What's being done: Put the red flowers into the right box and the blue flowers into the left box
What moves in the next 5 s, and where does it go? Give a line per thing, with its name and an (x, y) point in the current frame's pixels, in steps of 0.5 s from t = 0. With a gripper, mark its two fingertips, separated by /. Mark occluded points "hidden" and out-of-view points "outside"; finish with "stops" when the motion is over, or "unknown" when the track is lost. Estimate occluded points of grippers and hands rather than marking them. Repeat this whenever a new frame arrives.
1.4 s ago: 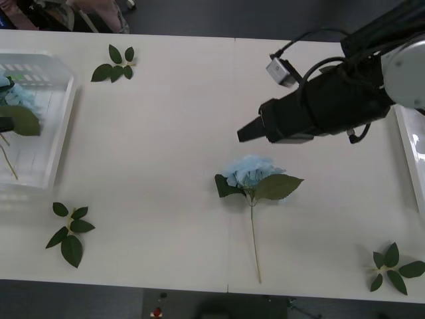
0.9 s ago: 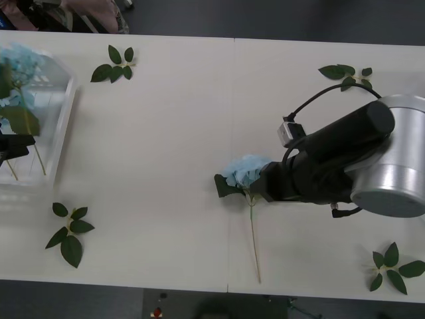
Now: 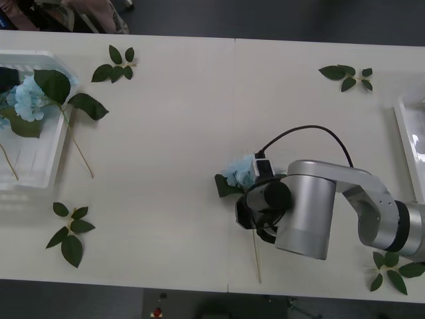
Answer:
blue flower with stem: (256, 194) (256, 194) (255, 195) (272, 106) (252, 56) (221, 23) (212, 24) (198, 33) (113, 62) (9, 96) (16, 129)
robot's left gripper: (13, 78)/(3, 85) (171, 178)/(149, 151) (168, 175)/(145, 143) (169, 176)/(145, 142) (169, 156)/(148, 141) (210, 120)/(190, 119) (222, 113)/(218, 113) (214, 113)/(214, 113) (121, 151)/(121, 151) outside outside
robot's right gripper: (239, 213)/(270, 210) (246, 222)/(273, 219) (252, 220)/(253, 220) (268, 143)/(268, 143) (224, 65)/(224, 65) (205, 55)/(205, 55) (194, 55)/(194, 55) (193, 55)/(201, 56) (230, 63)/(251, 60) (299, 110)/(302, 79) (290, 137)/(289, 95)

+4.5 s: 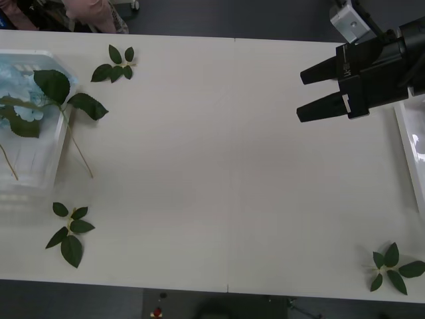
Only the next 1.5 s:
blue flower with stem: (9, 96) (16, 129) (21, 145) (21, 145)
robot's left gripper: outside outside outside (145, 145)/(131, 125)
robot's right gripper: (299, 110)/(302, 79) (290, 137)/(289, 95) (286, 135)/(285, 98) (286, 135)/(285, 99)

